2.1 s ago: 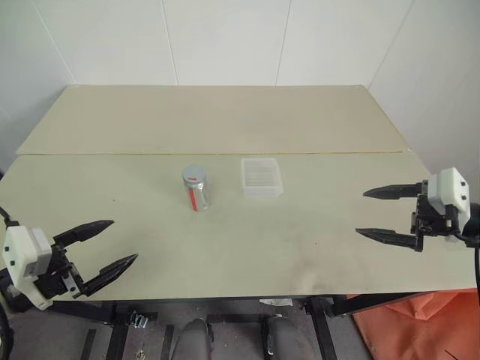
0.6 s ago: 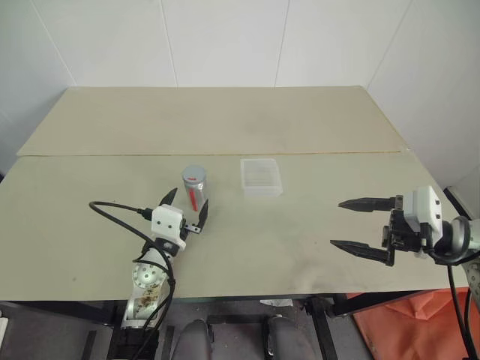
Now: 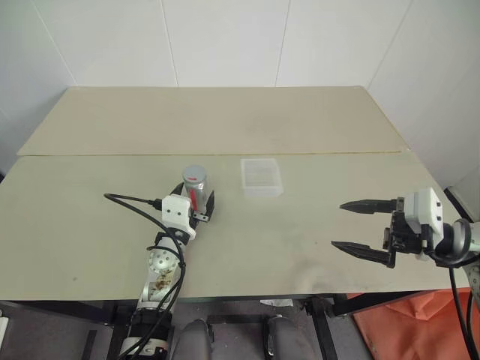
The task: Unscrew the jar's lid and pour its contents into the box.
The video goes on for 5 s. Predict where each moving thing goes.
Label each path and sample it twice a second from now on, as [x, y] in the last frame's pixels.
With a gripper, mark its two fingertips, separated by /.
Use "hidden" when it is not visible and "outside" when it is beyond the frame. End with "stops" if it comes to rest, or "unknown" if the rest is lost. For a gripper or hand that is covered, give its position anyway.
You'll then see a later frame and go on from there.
silver jar with red stripe: [197, 191] [199, 191] [207, 193] [217, 197] [224, 200] [226, 201] [228, 202] [238, 211] [238, 209] [235, 207] [228, 202]
gray lid with red mark: [194, 175] [197, 175] [205, 178] [216, 181] [223, 185] [226, 186] [229, 187] [239, 196] [236, 195] [232, 193] [226, 187]
left gripper: [184, 182]/[214, 190] [191, 182]/[211, 185] [199, 184]/[220, 191] [209, 187]/[231, 197] [215, 190]/[238, 202] [217, 191]/[241, 203] [220, 192]/[244, 206] [231, 199]/[254, 216] [230, 199]/[255, 213] [227, 197]/[253, 210] [220, 193]/[244, 204]
right gripper: [339, 206]/[331, 242] [341, 205]/[331, 240] [304, 190]/[289, 223] [257, 172]/[236, 201] [229, 163]/[205, 190] [227, 166]/[206, 192] [225, 173]/[213, 195] [225, 183]/[232, 212] [227, 173]/[238, 206] [234, 163]/[241, 199] [248, 158]/[230, 194]

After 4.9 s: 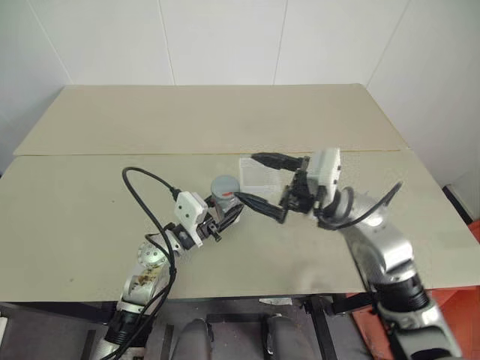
silver jar with red stripe: [227, 202] [229, 201] [229, 202] [229, 202] [239, 218] [239, 219] [237, 220] [237, 217] [238, 218] [240, 218] [240, 215]
gray lid with red mark: [225, 187] [228, 186] [229, 187] [229, 188] [239, 202] [240, 205] [238, 206] [239, 202] [239, 204] [248, 202] [248, 199]
left gripper: [220, 193]/[244, 204] [221, 192]/[246, 203] [222, 193]/[247, 204] [222, 193]/[247, 205] [233, 205]/[254, 224] [233, 208]/[256, 226] [231, 209]/[253, 227] [231, 205]/[253, 224] [232, 206]/[253, 225] [234, 206]/[255, 223] [233, 204]/[254, 219]
right gripper: [251, 156]/[233, 193] [237, 165]/[216, 199] [230, 166]/[205, 196] [227, 170]/[209, 193] [227, 187]/[227, 218] [240, 176]/[248, 211] [257, 157]/[267, 198] [236, 177]/[228, 218] [230, 179]/[217, 216] [253, 182]/[241, 216] [262, 185]/[253, 219]

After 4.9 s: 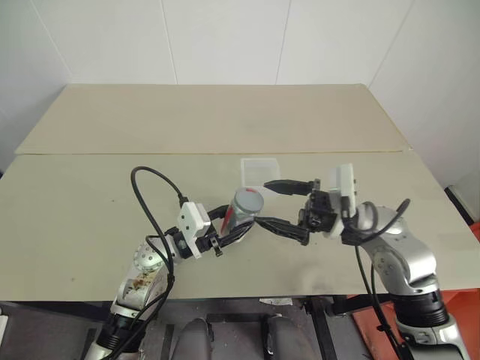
silver jar with red stripe: [241, 216] [239, 209] [239, 209] [239, 204] stops
gray lid with red mark: [248, 200] [245, 192] [248, 192] [247, 185] [249, 182] [237, 187] [235, 185] [239, 185] [242, 184] stops
left gripper: [233, 205]/[255, 220] [230, 199]/[252, 213] [231, 199]/[252, 214] [230, 193]/[252, 207] stops
right gripper: [263, 184]/[253, 218] [257, 189]/[250, 224] [261, 185]/[251, 218] [268, 183]/[255, 212] [269, 173]/[255, 200] [270, 160]/[253, 189] [285, 169]/[270, 202] [248, 164]/[231, 199] [243, 162]/[225, 195] [261, 161]/[243, 194] [281, 164]/[266, 196]

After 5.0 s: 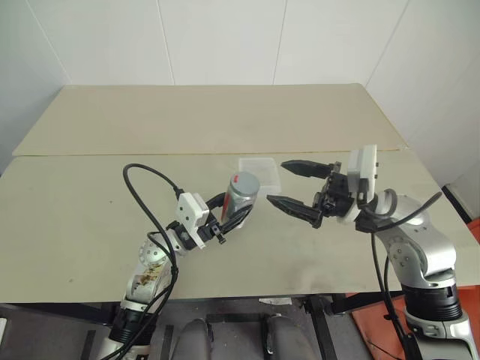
silver jar with red stripe: [239, 201] [241, 200] [239, 199] [238, 198] [239, 198] [241, 200] [241, 200] [235, 197] [229, 195] [221, 191] [207, 182]
gray lid with red mark: [245, 184] [245, 182] [245, 181] [242, 180] [243, 180] [246, 182] [247, 182] [270, 196] [293, 210] [313, 221] [314, 222]
left gripper: [230, 192]/[253, 204] [231, 191]/[254, 205] [230, 189]/[252, 202] [228, 189]/[251, 201] [229, 189]/[253, 201] [233, 191]/[255, 205] [233, 191]/[255, 205] [226, 189]/[249, 201] [220, 186]/[243, 198] [211, 182]/[235, 193] [198, 173]/[219, 183]
right gripper: [281, 164]/[266, 196] [251, 159]/[234, 192] [255, 158]/[237, 189] [275, 161]/[258, 191] [263, 165]/[249, 196] [247, 166]/[235, 193] [244, 168]/[234, 190] [268, 183]/[257, 202] [291, 199]/[279, 215] [311, 210]/[297, 225] [310, 173]/[290, 198]

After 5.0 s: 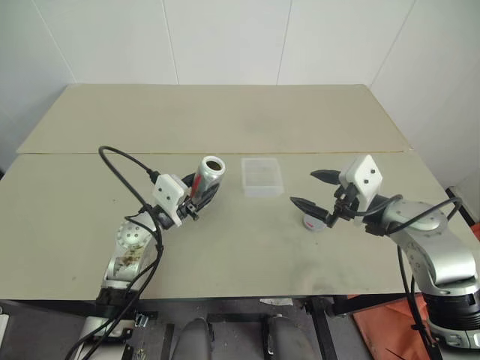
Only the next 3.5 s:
silver jar with red stripe: [207, 182] [245, 135] [256, 138] [240, 127] [217, 129] [198, 171] [196, 187] [196, 189]
left gripper: [198, 173]/[219, 183] [247, 124]/[251, 137] [264, 130]/[269, 135] [239, 123]/[251, 129] [206, 127]/[228, 131] [189, 167]/[209, 167] [186, 183]/[209, 186] [182, 188]/[210, 196]
right gripper: [310, 173]/[290, 198] [309, 175]/[288, 200] [319, 180]/[296, 203] [321, 181]/[297, 203] [319, 182]/[295, 204] [313, 183]/[291, 206] stops

